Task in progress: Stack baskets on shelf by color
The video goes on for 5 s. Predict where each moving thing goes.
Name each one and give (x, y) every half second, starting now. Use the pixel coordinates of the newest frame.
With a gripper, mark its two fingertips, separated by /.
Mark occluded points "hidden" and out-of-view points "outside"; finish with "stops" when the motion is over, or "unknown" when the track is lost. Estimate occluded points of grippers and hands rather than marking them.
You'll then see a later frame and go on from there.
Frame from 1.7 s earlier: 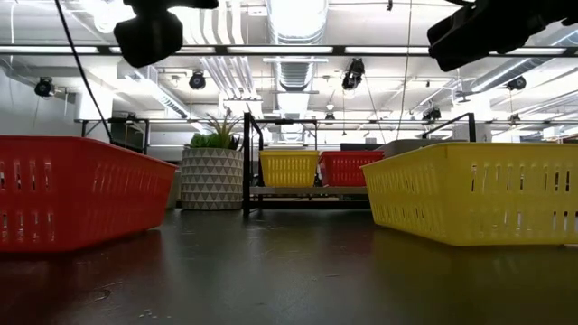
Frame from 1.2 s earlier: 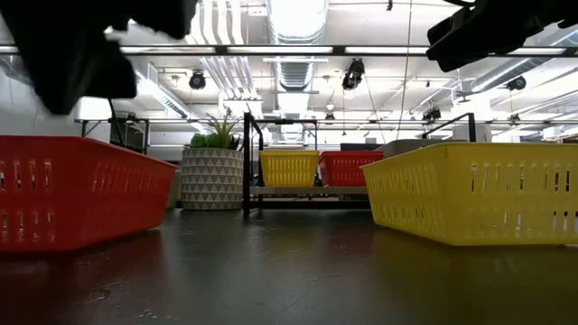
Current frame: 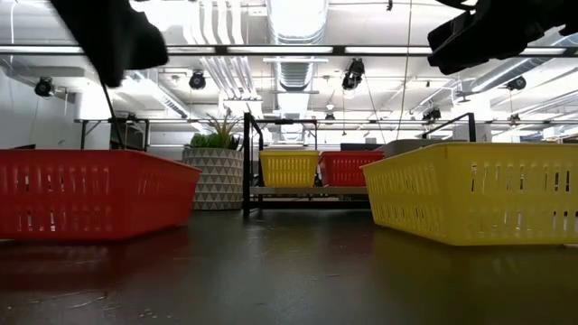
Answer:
red slotted plastic basket: (92, 193) (92, 193) (92, 193) (119, 170) (163, 132) (264, 62) (335, 50) (350, 104) (350, 116) (348, 139) (348, 144)
left gripper: (108, 86)/(117, 86) (41, 109)/(72, 119) (29, 153)/(71, 164) (70, 135)/(99, 138) (142, 73)/(147, 70) (250, 27)/(255, 26) (328, 33)/(332, 32) (350, 93)/(353, 90) (353, 107)/(356, 104) (351, 110)/(350, 85) (361, 79)/(352, 34)
right gripper: (445, 73)/(429, 60) (445, 73)/(429, 59) (445, 72)/(429, 59) (445, 55)/(427, 39) (444, 27)/(424, 6) (451, 34)/(432, 9) (455, 38)/(437, 11) stops

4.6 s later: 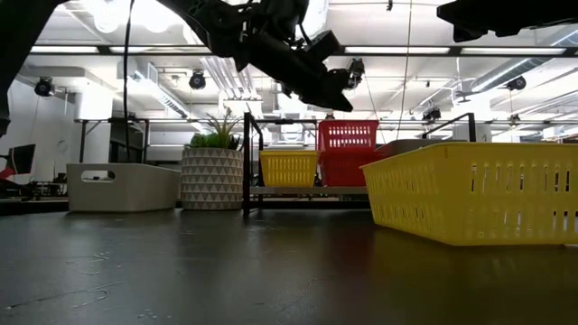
red slotted plastic basket: (348, 144) (348, 144) (348, 144) (348, 144) (348, 144) (348, 147) (348, 157) (349, 165) stops
left gripper: (350, 111)/(349, 81) (363, 71)/(352, 23) outside outside outside outside outside outside outside outside outside
right gripper: (455, 40)/(437, 12) (455, 40)/(437, 12) (413, 26)/(405, 15) (367, 26)/(361, 14) (356, 81)/(352, 75) (347, 118)/(343, 115) (341, 121)/(338, 117) (343, 137)/(339, 134) (342, 158)/(338, 155) (345, 157)/(341, 155) (330, 109)/(326, 106)

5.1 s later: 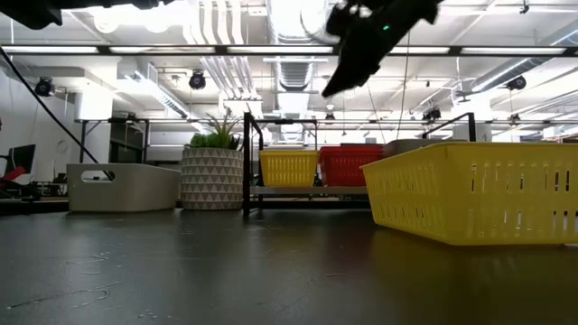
left gripper: outside (215, 0)/(215, 0) (227, 35)/(228, 30) (172, 96)/(167, 59) (129, 139)/(134, 124) (118, 163)/(126, 153) (120, 170)/(127, 161) (126, 168)/(131, 162) (135, 165)/(139, 162) (147, 161)/(151, 158) (160, 157)/(164, 155)
right gripper: (326, 97)/(322, 94) (337, 59)/(333, 53) (347, 64)/(343, 59) (355, 75)/(351, 70) (368, 70)/(364, 65) (380, 75)/(376, 69) (387, 80)/(382, 75) (390, 84)/(385, 79) (394, 89)/(389, 83) (399, 94)/(394, 88) (404, 99)/(399, 94)

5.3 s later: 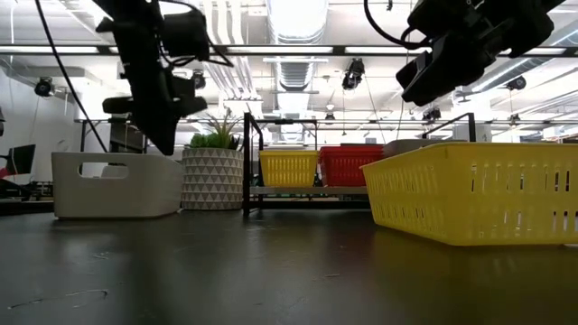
gray bin with handle cutouts: (117, 185) (129, 185) (170, 185) (184, 185) (190, 185) (195, 185) stops
left gripper: (167, 155)/(172, 153) (170, 167)/(176, 166) (130, 152)/(137, 151) (86, 135)/(93, 134) (134, 144)/(140, 143) (182, 153)/(188, 152) (215, 102)/(219, 99) (230, 27)/(233, 22) (219, 18)/(219, 13) (208, 18)/(208, 12) (199, 17)/(199, 12)
right gripper: (406, 102)/(402, 97) (407, 103)/(403, 98) (409, 107)/(404, 101) (408, 106)/(403, 101) (409, 108)/(404, 103) (410, 110)/(404, 105) (393, 93)/(388, 87) (356, 73)/(352, 65) (277, 95)/(276, 76) (214, 116)/(234, 107) (159, 145)/(186, 148)

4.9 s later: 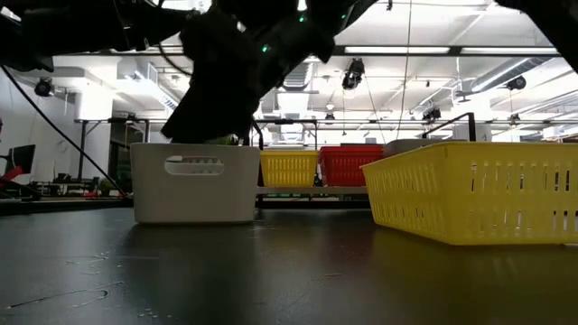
gray bin with handle cutouts: (195, 183) (214, 171) (247, 150) (330, 47) (382, 81) (409, 113) (416, 127) (416, 136) (417, 142) (417, 146) (417, 150)
right gripper: (163, 134)/(201, 132) (185, 133)/(197, 138) (234, 93)/(240, 94) (319, 0)/(323, 0) (378, 50)/(382, 48) (403, 88)/(406, 87) (409, 106)/(413, 104) (410, 115)/(414, 114) (420, 118)/(424, 117) (432, 121)/(436, 119) (443, 125)/(447, 123)

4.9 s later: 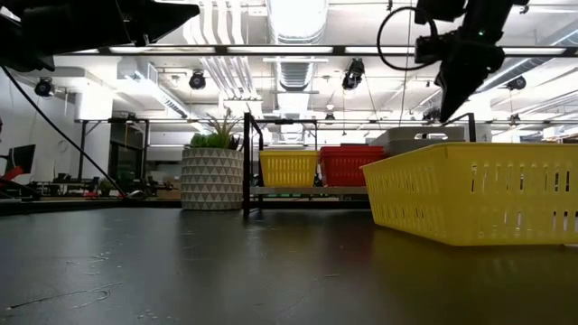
right gripper: (442, 123)/(445, 121) (451, 135)/(454, 133) (451, 134)/(454, 132) (406, 128)/(410, 128) (404, 119)/(408, 119) (401, 112)/(405, 112) (397, 118)/(401, 118) (393, 124)/(397, 123) (390, 98)/(393, 99) (404, 70)/(401, 61) (425, 70)/(407, 39)

